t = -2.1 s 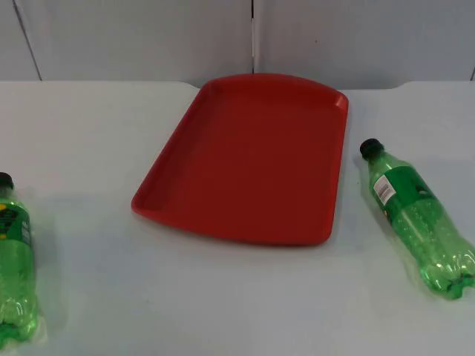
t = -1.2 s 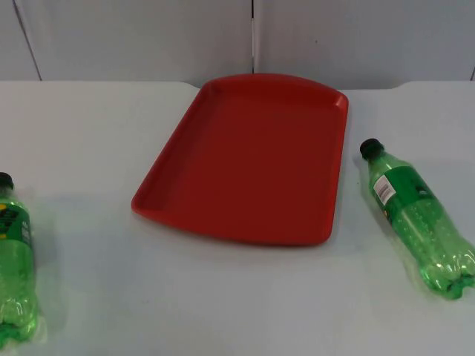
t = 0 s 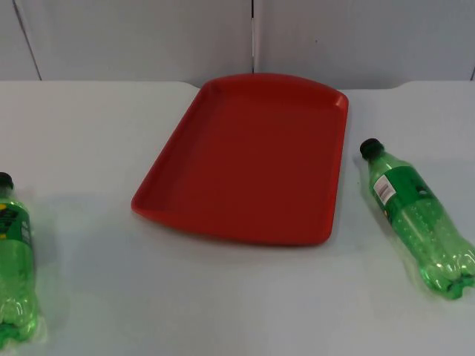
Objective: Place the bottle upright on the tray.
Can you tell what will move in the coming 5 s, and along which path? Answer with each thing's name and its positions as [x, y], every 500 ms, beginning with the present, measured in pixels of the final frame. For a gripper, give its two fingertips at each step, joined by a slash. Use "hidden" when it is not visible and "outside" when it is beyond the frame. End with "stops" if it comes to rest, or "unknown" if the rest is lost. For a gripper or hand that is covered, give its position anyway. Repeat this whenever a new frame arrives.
green plastic soda bottle: [9, 263] [9, 263] [9, 263] [9, 263] [9, 263] [9, 263] [8, 263] [6, 263] [5, 263] [11, 209] [17, 62]
robot's left gripper: outside outside outside outside/[16, 163] outside/[17, 179] outside/[26, 214] outside/[41, 227] outside/[38, 230] outside/[25, 237] [0, 194]/[37, 182] outside

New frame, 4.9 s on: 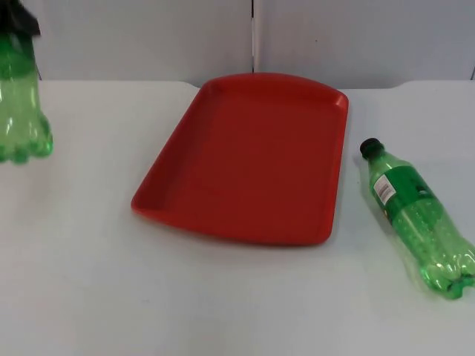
green plastic soda bottle: [14, 74] [28, 15] [33, 6] hidden hidden [211, 9] [221, 31] [226, 68] [227, 72] [229, 74] [230, 75]
robot's left gripper: outside/[22, 5] outside outside outside outside outside outside [219, 32]/[246, 39] [220, 37]/[247, 45] [225, 42]/[252, 51] [219, 44]/[263, 60]

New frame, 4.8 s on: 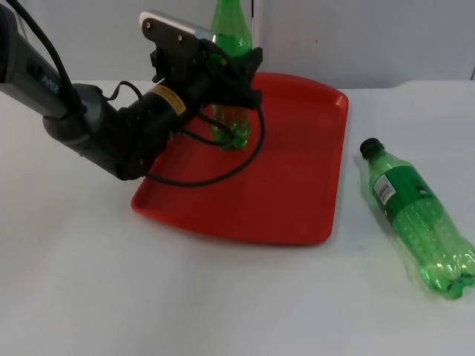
robot's left gripper: [224, 42]/[258, 55] [219, 44]/[264, 61] [214, 44]/[259, 59] [205, 47]/[250, 63] [195, 69]/[241, 85] [158, 62]/[212, 77] outside/[173, 8] outside outside outside outside

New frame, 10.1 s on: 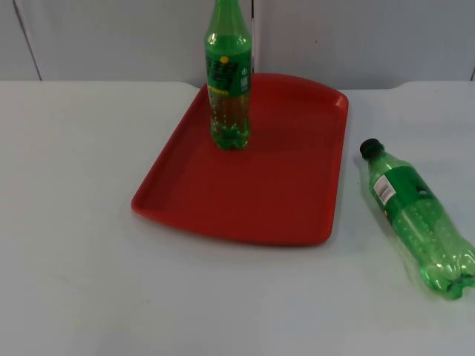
green plastic soda bottle: [419, 222] [419, 222] [419, 222] [419, 222] [419, 222] [419, 222] [419, 222] [419, 222] [418, 222] [417, 222] [419, 201]
robot's right gripper: outside outside outside outside outside [396, 141]/[471, 133] [374, 172]/[441, 164] [361, 192]/[424, 185] [354, 199]/[414, 194] [367, 199]/[404, 197] [369, 187]/[406, 182]

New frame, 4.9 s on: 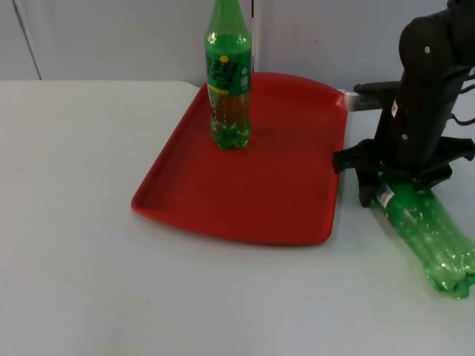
green plastic soda bottle: [420, 222] [416, 119] [393, 85] [371, 52] [348, 19] [327, 58] [278, 88] [270, 105] [272, 115] stops
robot's right gripper: [368, 197]/[405, 193] [363, 84]/[401, 77] outside outside outside outside [238, 49]/[271, 37] [242, 92]/[273, 82] [243, 93]/[274, 84] [241, 95]/[273, 84] [236, 103]/[280, 90]

